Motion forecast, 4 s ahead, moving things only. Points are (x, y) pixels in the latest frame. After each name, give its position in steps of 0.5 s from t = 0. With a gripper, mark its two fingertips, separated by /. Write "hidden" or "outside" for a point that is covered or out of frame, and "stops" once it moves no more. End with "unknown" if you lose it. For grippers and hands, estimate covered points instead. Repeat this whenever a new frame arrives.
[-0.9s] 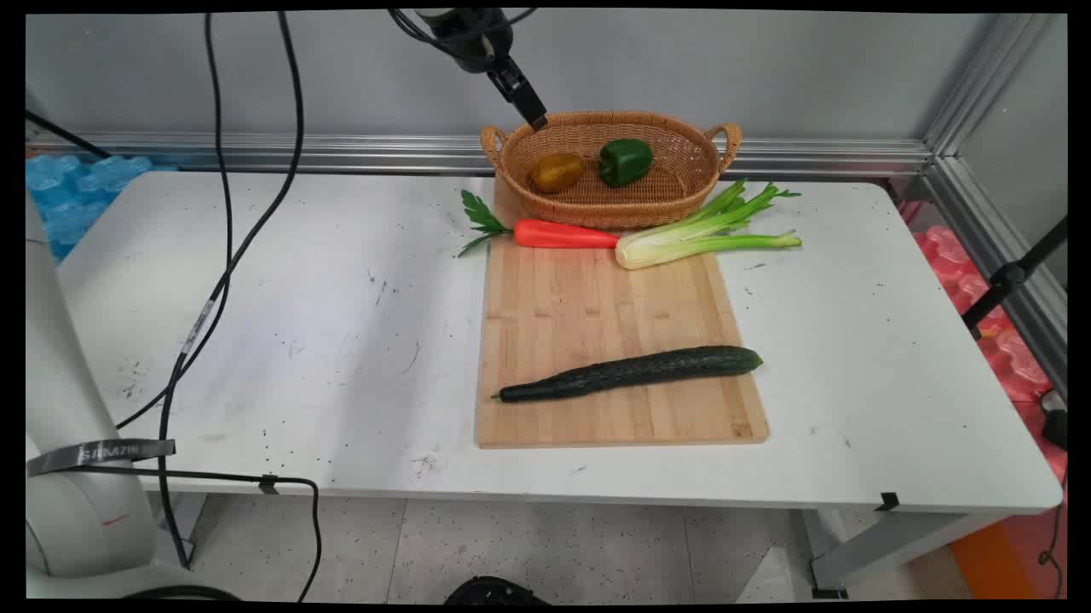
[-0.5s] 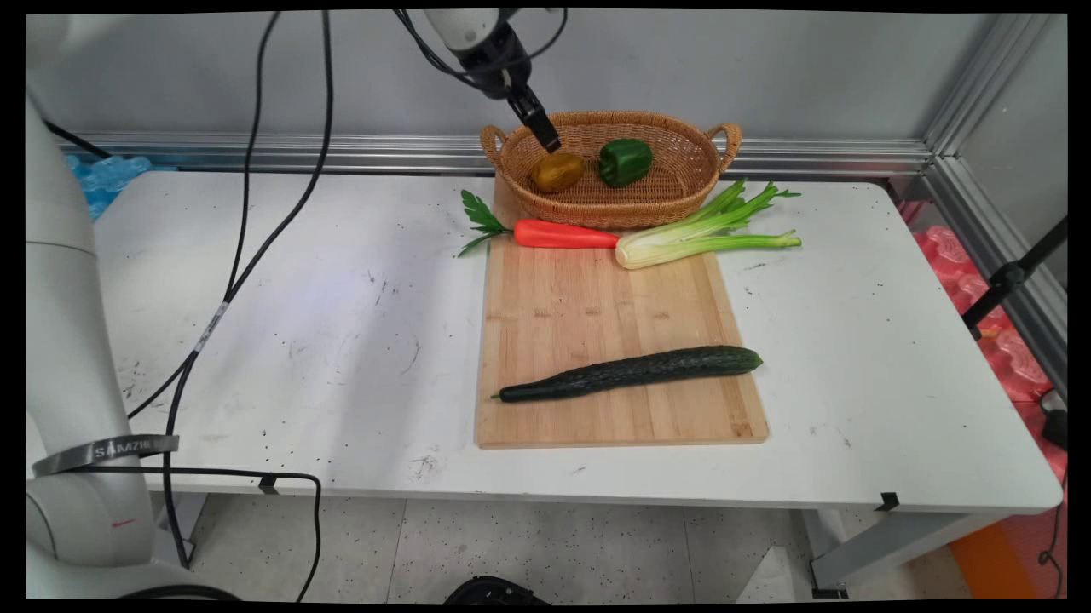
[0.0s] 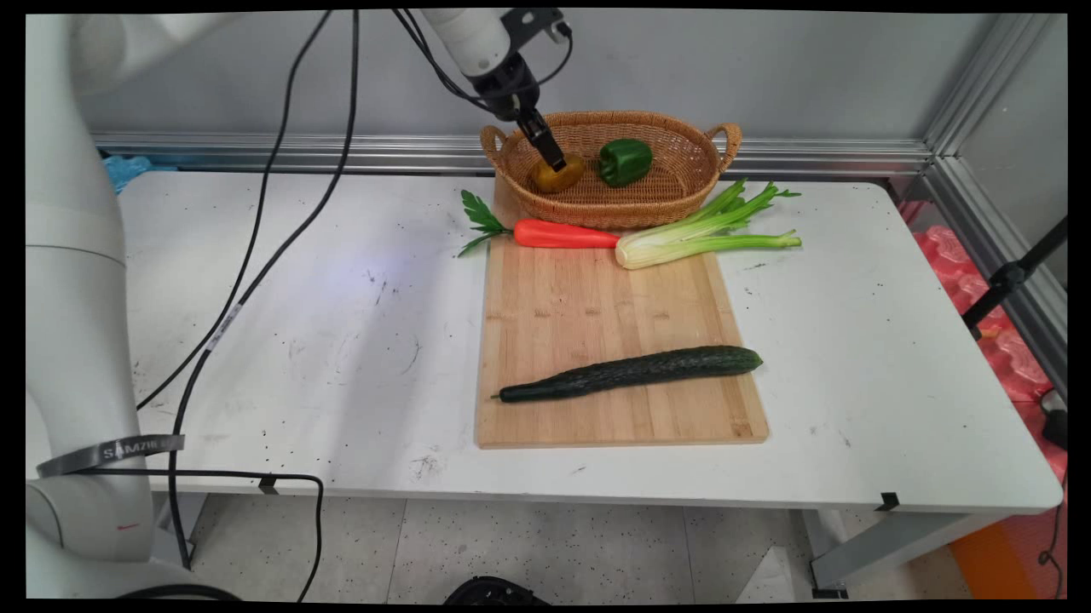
yellow-brown potato: (557, 172) (557, 172) (565, 156) (572, 139) (586, 134) (618, 164) (651, 205) (672, 259) (679, 296)
black robot gripper: (559, 167)/(554, 143) (566, 183)/(560, 161) (573, 170)/(567, 147) (580, 154)/(574, 132) (593, 152)/(587, 129) (622, 184)/(615, 159) (655, 227)/(646, 199) (676, 281)/(667, 252) (683, 319)/(676, 290)

